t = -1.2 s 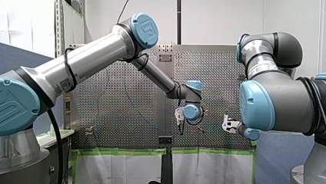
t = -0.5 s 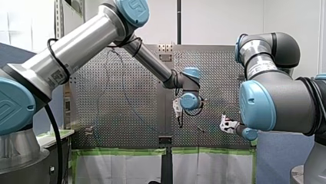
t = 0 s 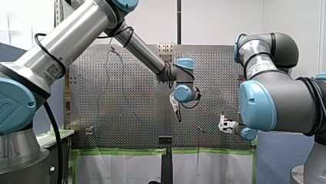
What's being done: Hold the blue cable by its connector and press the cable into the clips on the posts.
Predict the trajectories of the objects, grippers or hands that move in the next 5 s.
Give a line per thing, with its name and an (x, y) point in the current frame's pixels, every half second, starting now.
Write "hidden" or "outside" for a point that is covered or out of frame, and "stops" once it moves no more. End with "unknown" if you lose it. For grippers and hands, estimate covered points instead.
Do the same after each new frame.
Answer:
blue cable: (146, 126) (145, 126) (145, 126) (144, 127) (144, 127) (144, 127) (145, 125) (148, 119) (151, 113) (152, 111) (154, 109)
robot's left gripper: (197, 93) (192, 82) (185, 72) (180, 79) (174, 91) (169, 102) (157, 114) (146, 121) stops
robot's right gripper: (225, 123) (224, 123) (222, 123) (222, 123) (221, 123) (223, 122) (224, 122) (225, 112) (223, 99) stops

